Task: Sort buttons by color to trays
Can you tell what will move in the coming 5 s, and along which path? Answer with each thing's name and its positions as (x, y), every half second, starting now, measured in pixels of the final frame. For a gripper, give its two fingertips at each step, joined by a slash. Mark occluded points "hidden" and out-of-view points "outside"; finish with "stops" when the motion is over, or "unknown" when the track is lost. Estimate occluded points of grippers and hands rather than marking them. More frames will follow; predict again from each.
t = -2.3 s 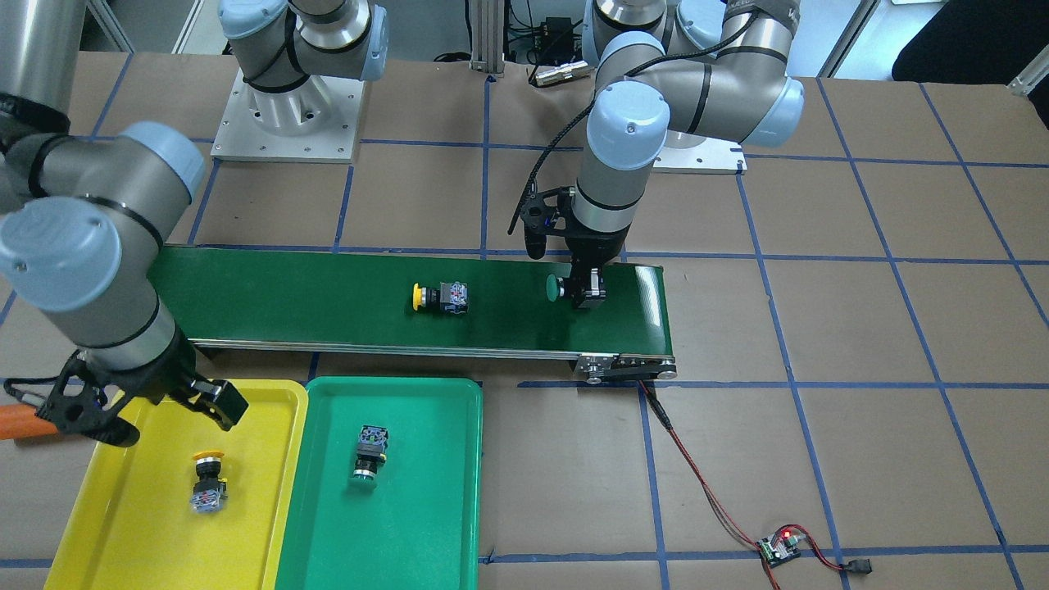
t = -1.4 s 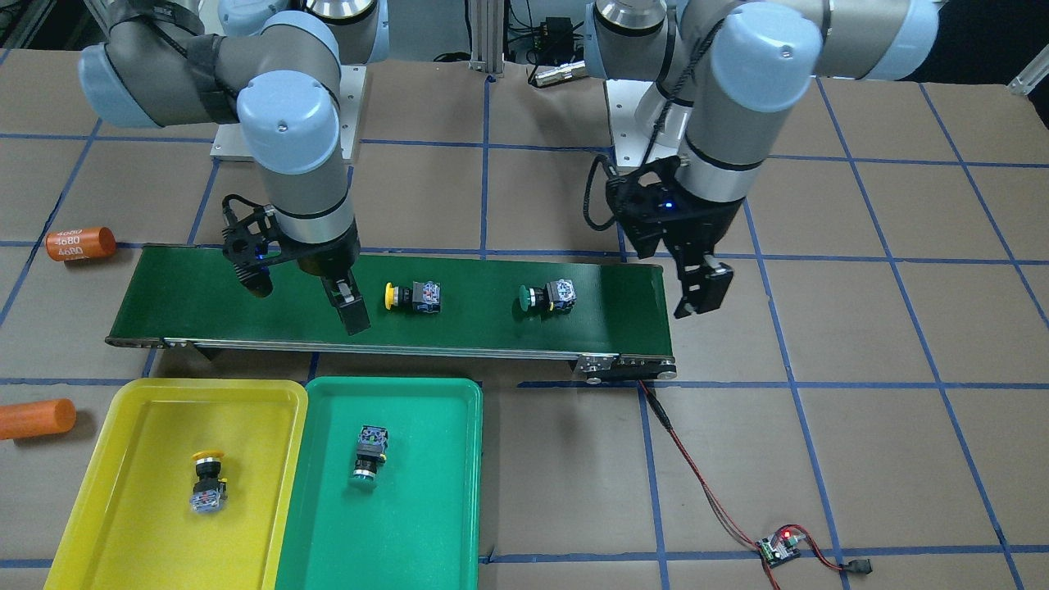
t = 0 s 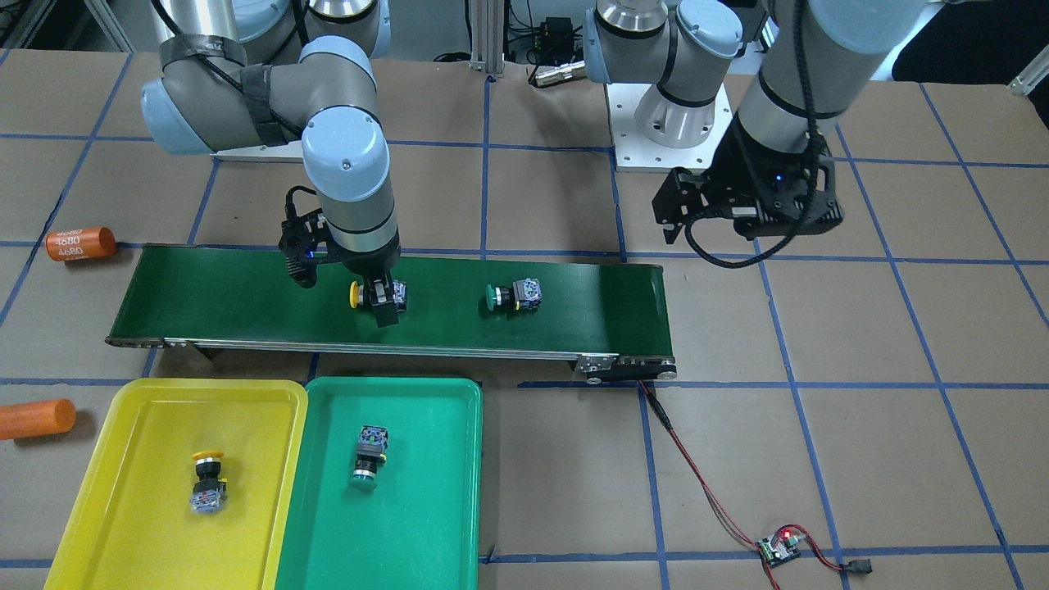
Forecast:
yellow-capped push button: (379, 295) (337, 318) (295, 341) (264, 368) (243, 397) (222, 427) (216, 434) stops
green-capped push button: (513, 295) (500, 294) (487, 294) (473, 293) (458, 293) (443, 293) (429, 293) (415, 292) (402, 292) (386, 293) (371, 295)
robot's left gripper: (733, 226)/(660, 229) (744, 220)/(669, 227) (751, 223)/(679, 231) (748, 231)/(677, 240) (757, 222)/(683, 232) (755, 228)/(683, 241) (759, 232)/(686, 245) (762, 233)/(689, 247) stops
robot's right gripper: (387, 317)/(376, 266) (376, 311)/(370, 288) (330, 339)/(322, 315) (247, 404)/(238, 380) (228, 434)/(217, 402) (228, 416)/(208, 360) (303, 351)/(280, 296) (369, 318)/(353, 264) (387, 311)/(373, 258) (393, 315)/(378, 263) (393, 313)/(380, 272)

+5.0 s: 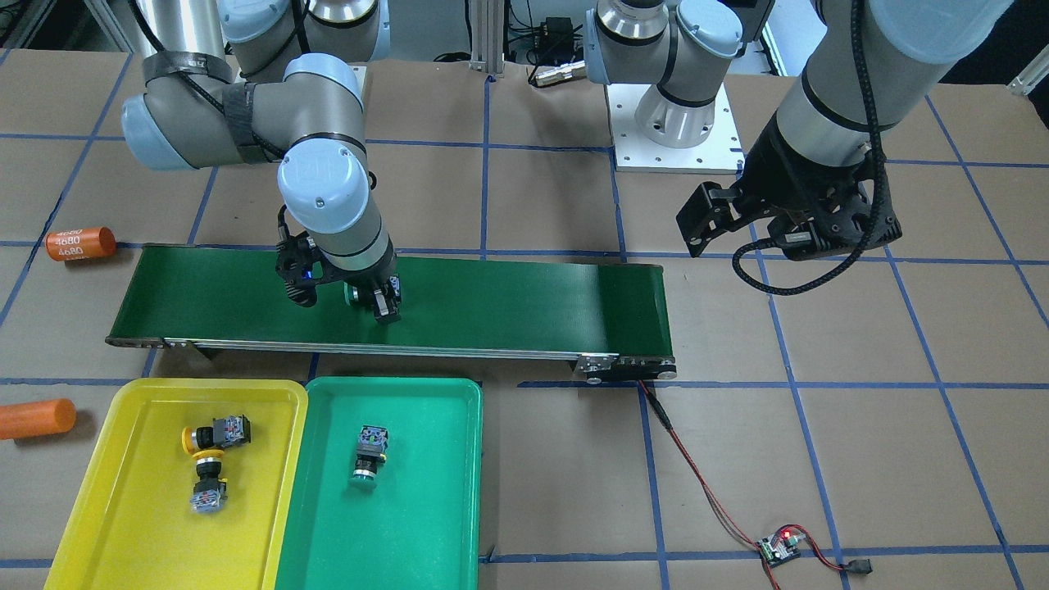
green-capped push button: (372, 293) (357, 315) (347, 343) (347, 382) (347, 416) stops
robot's left gripper: (768, 237)/(694, 250) (767, 240)/(693, 252) (768, 246)/(694, 259) (769, 247)/(695, 260) (766, 240)/(692, 252) (764, 232)/(689, 237) (774, 235)/(696, 232) (782, 237)/(706, 234) (783, 234)/(707, 231) (789, 231)/(712, 229) (792, 235)/(714, 233)
robot's right gripper: (393, 314)/(380, 271) (381, 313)/(373, 291) (366, 357)/(354, 334) (364, 405)/(346, 385) (366, 416)/(345, 399) (376, 431)/(332, 396) (359, 411)/(303, 377) (318, 305)/(245, 289) (310, 151)/(228, 153) (296, 117)/(215, 118) (294, 119)/(216, 120)

